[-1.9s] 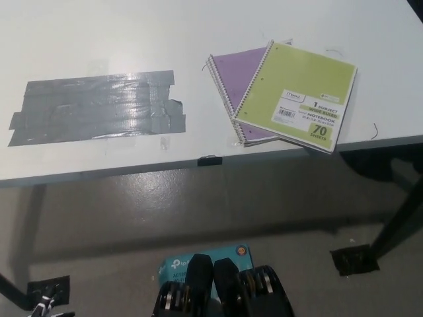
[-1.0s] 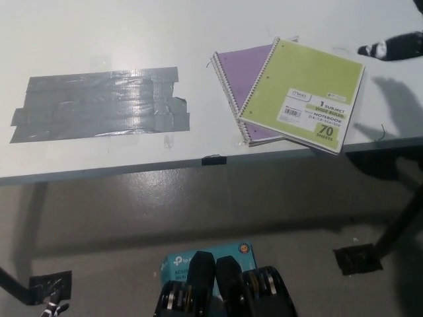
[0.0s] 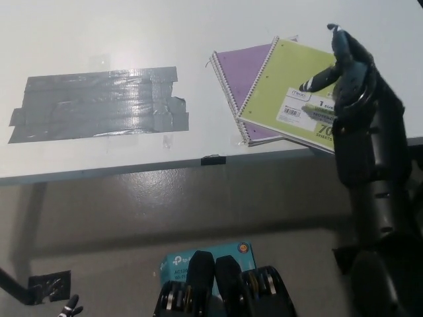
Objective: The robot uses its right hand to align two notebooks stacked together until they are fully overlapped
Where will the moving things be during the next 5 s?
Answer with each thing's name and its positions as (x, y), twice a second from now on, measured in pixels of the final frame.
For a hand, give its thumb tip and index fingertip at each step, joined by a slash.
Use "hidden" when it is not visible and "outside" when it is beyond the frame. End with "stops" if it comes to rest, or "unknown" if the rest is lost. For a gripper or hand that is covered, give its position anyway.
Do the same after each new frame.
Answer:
green spiral notebook: (304, 91) (300, 90) (300, 90) (303, 92) (297, 95) (290, 100) (288, 95) (282, 92) (276, 92) stops
right robot hand: (300, 89)/(329, 26) (291, 117)/(317, 59) (288, 126)/(308, 86) (292, 125)/(305, 102) (295, 134)/(298, 112) (307, 140)/(298, 117) (313, 134)/(301, 112) (309, 130)/(295, 109) (305, 130)/(290, 108) stops
left robot hand: (77, 295)/(83, 308) (85, 298)/(90, 310) (91, 298)/(96, 310) (94, 296)/(102, 308) (94, 296)/(104, 308) (94, 298)/(104, 311) (94, 296)/(104, 310) (96, 294)/(106, 306) (100, 295)/(108, 306) stops

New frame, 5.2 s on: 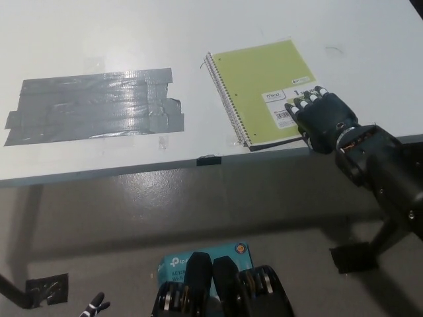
right robot hand: (301, 127)/(287, 105) (297, 126)/(285, 104) (293, 126)/(284, 103) (295, 124)/(287, 100) (305, 90)/(281, 47) (320, 49)/(306, 3) (348, 30)/(367, 0) outside outside outside outside
left robot hand: (102, 293)/(110, 304) (104, 293)/(111, 303) (105, 295)/(112, 304) (104, 301)/(112, 310) (104, 307)/(111, 315) (102, 313)/(110, 316) outside outside outside outside (83, 309)/(90, 316)

